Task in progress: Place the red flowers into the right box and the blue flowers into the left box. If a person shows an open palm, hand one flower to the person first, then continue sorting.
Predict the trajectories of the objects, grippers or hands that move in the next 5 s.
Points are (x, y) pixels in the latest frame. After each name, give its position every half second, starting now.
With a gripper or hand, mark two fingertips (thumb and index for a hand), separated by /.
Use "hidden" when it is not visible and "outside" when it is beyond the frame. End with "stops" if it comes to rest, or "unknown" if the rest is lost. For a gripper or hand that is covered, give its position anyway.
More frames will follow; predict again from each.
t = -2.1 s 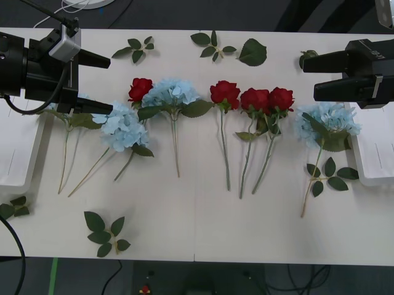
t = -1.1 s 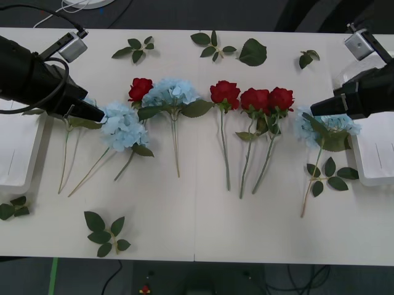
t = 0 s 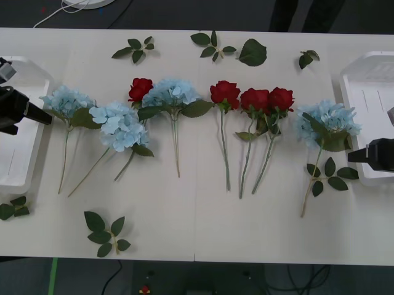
blue hydrangea: (325, 149) (324, 148) (322, 147) (321, 147) (328, 136) (341, 119) (349, 94) (314, 79) (261, 66) (222, 58) (209, 60)
blue hydrangea: (65, 129) (65, 129) (65, 129) (65, 129) (65, 129) (65, 129) (69, 127) (35, 74) (5, 64) hidden (1, 107)
left gripper: (51, 120)/(17, 131) (58, 139)/(36, 140) (69, 141)/(46, 142) (80, 143)/(56, 143) (82, 145)/(62, 145) (79, 148)/(64, 147) (73, 147)/(66, 146) (33, 95)/(27, 94) outside outside outside
right gripper: (348, 157)/(373, 155) (316, 143)/(337, 144) (315, 143)/(332, 144) (314, 143)/(326, 143) (323, 133)/(331, 133) (338, 116)/(344, 115) (341, 105)/(344, 103) (298, 99)/(300, 96) (245, 79)/(246, 76) (208, 67)/(210, 64) (196, 68)/(198, 65)

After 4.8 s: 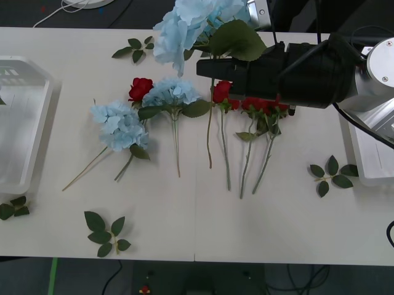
blue hydrangea: (210, 60) (208, 59) (207, 57) (206, 56) (206, 55) (206, 55) (207, 55) (208, 55) (209, 53) (208, 48) (184, 37)
left gripper: outside outside (20, 99)/(0, 103) (42, 66)/(27, 54) (121, 87)/(122, 69) (183, 114)/(188, 93) (217, 123)/(217, 104) (226, 117)/(225, 106) (226, 113)/(226, 109) (225, 111)/(224, 106) (203, 101)/(202, 97)
right gripper: (197, 69)/(199, 66) (195, 67)/(197, 64) (194, 65)/(196, 62) (193, 63)/(195, 61) (193, 62)/(195, 60) (193, 62)/(195, 60) (193, 62)/(195, 60) (193, 62)/(195, 60) (192, 62)/(196, 59) (188, 62)/(200, 56) (185, 62)/(203, 54)

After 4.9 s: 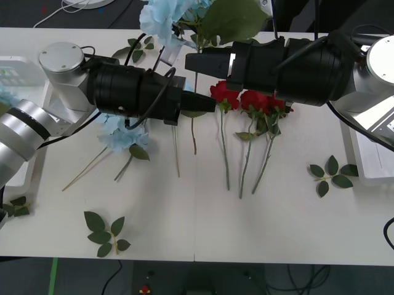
blue hydrangea: (198, 42) (127, 18) hidden hidden hidden (1, 108) stops
red rose: (273, 134) (273, 134) (273, 134) (273, 134) (273, 134) (273, 134) (273, 134) (273, 134) (275, 135) (276, 135) (286, 118)
left gripper: (215, 106)/(215, 102) (151, 79)/(151, 75) (1, 55)/(1, 51) outside outside outside outside outside outside outside outside
right gripper: (185, 62)/(203, 54) (185, 61)/(203, 53) (185, 61)/(203, 53) (226, 71)/(242, 65) (255, 89)/(271, 85) (280, 108)/(298, 107) (271, 116)/(290, 117) (263, 124)/(281, 126) (266, 127)/(278, 129) (270, 127)/(276, 128) (280, 110)/(285, 111)

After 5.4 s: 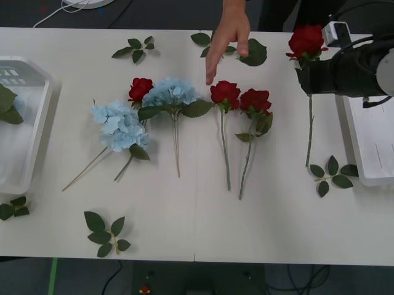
red rose: (308, 87) (314, 52) (297, 29) (288, 16) (282, 12) hidden hidden hidden hidden hidden hidden
left gripper: outside outside outside outside outside outside outside outside (48, 93)/(20, 81) (61, 111)/(36, 99) (83, 142)/(63, 129)
right gripper: (303, 79)/(308, 79) (309, 57)/(314, 57) (291, 36)/(296, 36) (281, 22)/(286, 21) (272, 12)/(284, 14) (261, 14)/(282, 18) (261, 70)/(281, 70) (266, 98)/(285, 100) (248, 112)/(269, 116) (237, 120)/(259, 124) (241, 123)/(256, 126)
person's hand: (244, 55)/(209, 83) (256, 57)/(222, 85) (279, 55)/(263, 81) (284, 50)/(277, 69) (280, 45)/(273, 63) outside outside outside outside outside outside

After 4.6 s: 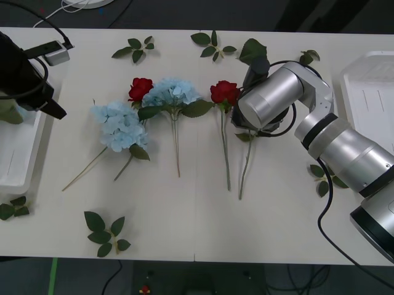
blue hydrangea: (1, 108) (1, 108) (1, 108) (1, 108) (1, 108) (1, 108) (1, 108) (1, 108) (2, 108) (4, 111) (6, 114)
blue hydrangea: (111, 140) (111, 140) (111, 140) (111, 141) (97, 128) (59, 92) (22, 57) hidden hidden hidden hidden
red rose: (253, 137) (252, 138) (265, 134) (335, 105) (379, 91) (384, 101) (389, 111) (392, 117) (393, 117) hidden (393, 117)
left gripper: (64, 116)/(41, 103) (88, 148)/(68, 136) (107, 173)/(91, 162) (106, 166)/(97, 159) (106, 162)/(100, 157) outside outside outside outside outside outside
right gripper: (235, 121)/(258, 125) (242, 123)/(255, 126) (261, 119)/(267, 120) (330, 87)/(336, 88) (371, 68)/(377, 68) outside outside outside (342, 68)/(366, 68) (269, 86)/(292, 87) (219, 105)/(241, 107)

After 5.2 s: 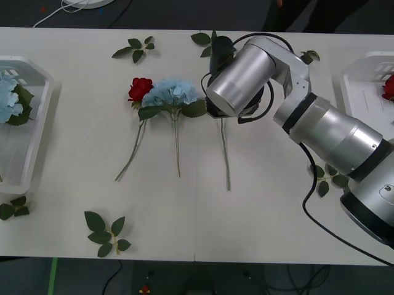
blue hydrangea: hidden hidden hidden (23, 124) (29, 147) (33, 160) stops
red rose: (225, 128) (225, 128) (225, 128) (225, 128) (226, 128) (230, 125) (276, 92) (351, 54) (373, 26) (347, 6) (329, 3)
left gripper: outside outside outside outside outside (48, 82)/(30, 95) (102, 81)/(74, 97) (137, 100)/(113, 102) (134, 102)/(112, 102) stops
right gripper: (209, 112)/(232, 114) (211, 120)/(233, 122) (210, 125)/(232, 126) (214, 127)/(230, 128) (219, 127)/(228, 128) (226, 122)/(231, 124) (272, 90)/(277, 90) (346, 47)/(352, 46) (369, 8)/(375, 7) (349, 1)/(354, 0) (337, 0)/(342, 0)
person's hand: outside outside outside outside outside outside (277, 17)/(268, 15) (290, 56)/(269, 65) (319, 56)/(303, 67) (328, 32)/(318, 47) (338, 5)/(336, 30)

